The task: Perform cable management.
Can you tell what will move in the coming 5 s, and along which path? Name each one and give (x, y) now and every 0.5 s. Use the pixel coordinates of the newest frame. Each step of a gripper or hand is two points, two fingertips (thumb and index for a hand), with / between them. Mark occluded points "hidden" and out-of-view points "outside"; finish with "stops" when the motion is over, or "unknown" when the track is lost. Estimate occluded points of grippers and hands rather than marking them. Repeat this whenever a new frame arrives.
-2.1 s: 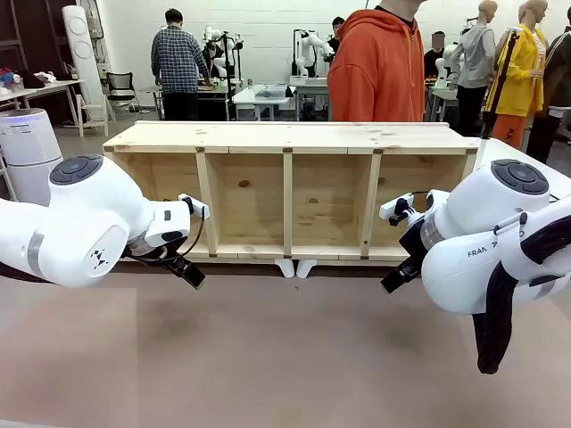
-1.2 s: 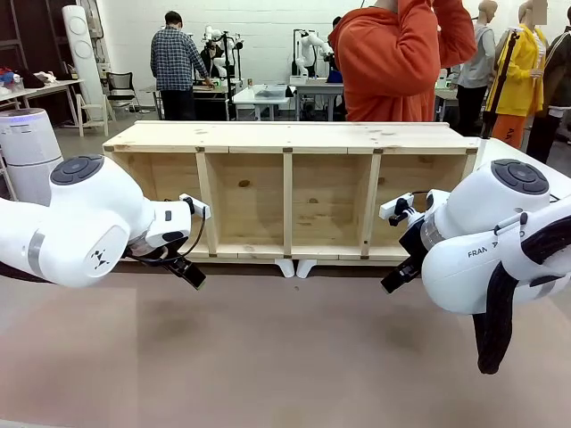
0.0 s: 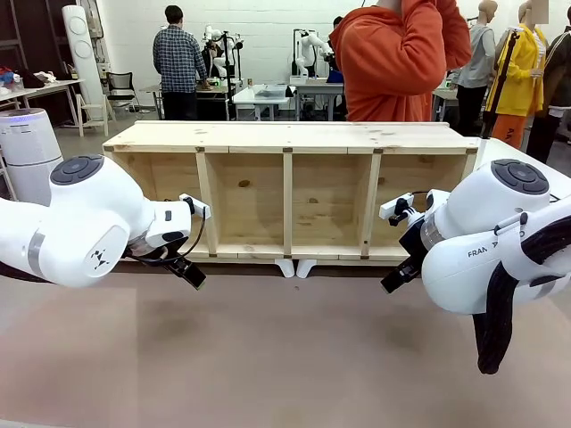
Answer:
black power cord with plug: (516, 190) (516, 190) hidden hidden (516, 190) (516, 190) (516, 190) (516, 190) (504, 194) (484, 200) (389, 106)
hand on the left: outside outside outside (428, 15)/(440, 8) outside outside outside outside outside outside (377, 116)/(382, 122)
hand on the right: outside outside outside (456, 42)/(465, 39) outside outside outside outside outside outside (392, 102)/(394, 108)
robot's left gripper: (200, 286)/(174, 267) (201, 286)/(174, 267) (201, 280)/(174, 260) (196, 253)/(167, 230) (178, 210)/(142, 189) (145, 179)/(100, 158) (138, 177)/(92, 156) stops
robot's right gripper: (415, 270)/(386, 289) (415, 269)/(386, 288) (415, 254)/(386, 274) (428, 224)/(395, 247) (459, 189)/(419, 213) (495, 166)/(447, 192) (502, 165)/(452, 191) stops

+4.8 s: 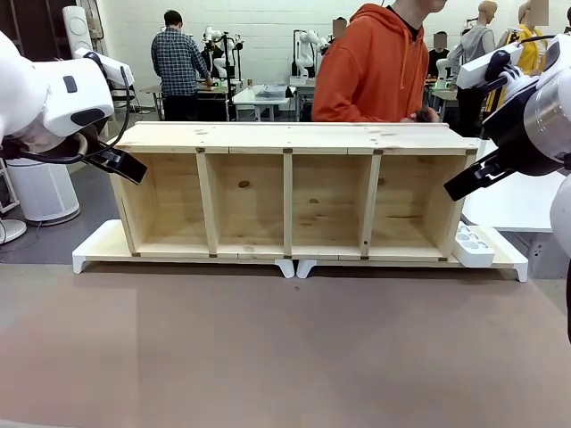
black power cord with plug: (421, 117) (340, 91) (279, 65) hidden hidden hidden hidden hidden hidden hidden hidden
hand on the left: (413, 115)/(418, 121) (323, 117)/(328, 122) (259, 108)/(260, 115) outside outside outside outside outside outside outside outside
hand on the right: (425, 110)/(431, 116) (342, 90)/(339, 95) (287, 47)/(285, 54) outside outside outside outside outside outside outside outside

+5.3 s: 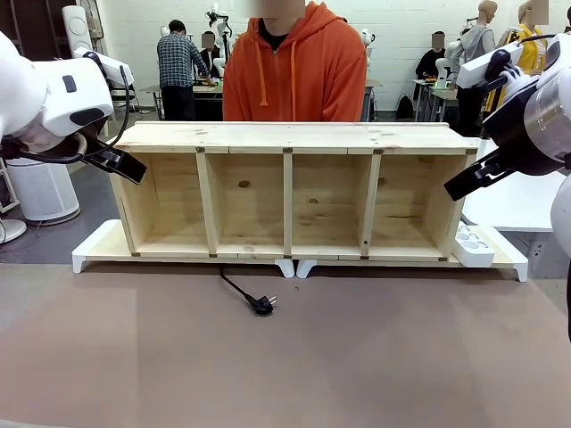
robot's right gripper: (501, 166)/(452, 192) (501, 166)/(452, 192) (501, 166)/(452, 192) (501, 166)/(452, 192) (483, 164)/(436, 191) (410, 161)/(375, 193) (340, 189)/(313, 221) (306, 207)/(282, 236) (280, 222)/(257, 249) stops

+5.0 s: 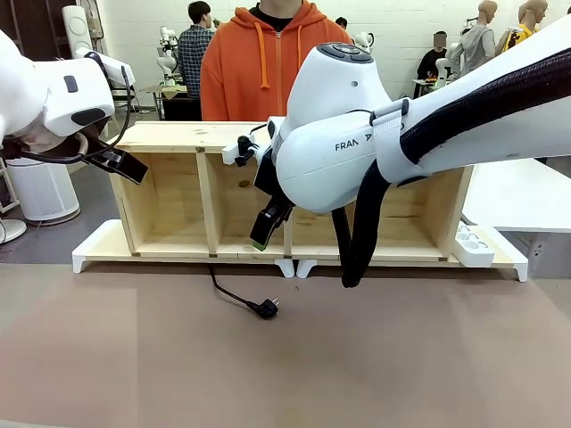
robot's right gripper: (281, 220)/(258, 247) (260, 249)/(241, 273) (252, 274)/(235, 296) (257, 291)/(242, 311) (259, 297)/(247, 318) (261, 294)/(250, 317) (260, 298)/(251, 317) (257, 302)/(251, 316) (255, 307)/(254, 308) stops

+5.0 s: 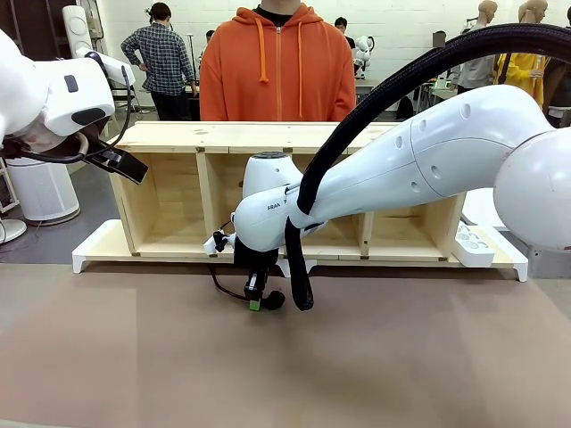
black power cord with plug: (250, 297) (249, 296) (260, 293) (279, 293) (291, 293) (297, 293) (300, 294) (319, 296) (345, 287) (369, 271) (385, 256)
robot's right gripper: (256, 305)/(254, 309) (254, 304)/(252, 308) (260, 300)/(258, 305) (287, 301)/(284, 306) (308, 304)/(304, 309) (312, 305)/(308, 311) (314, 306)/(309, 312) (337, 310)/(332, 315) (372, 305)/(366, 310) (393, 282)/(387, 286) (427, 269)/(419, 272)

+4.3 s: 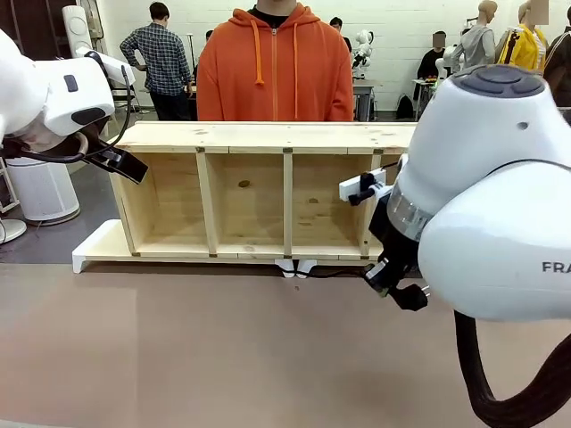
black power cord with plug: (362, 277) (378, 262) (395, 247) (409, 242) (413, 242) (414, 242) (423, 246) (427, 242) (427, 237) (428, 234) (428, 232)
robot's right gripper: (387, 289)/(381, 292) (411, 277)/(404, 280) (452, 254)/(444, 256) (491, 240)/(482, 241) (499, 240)/(490, 240) (500, 240)/(491, 240) (529, 243)/(520, 242) outside outside (563, 180)/(554, 181) (517, 173)/(510, 174)

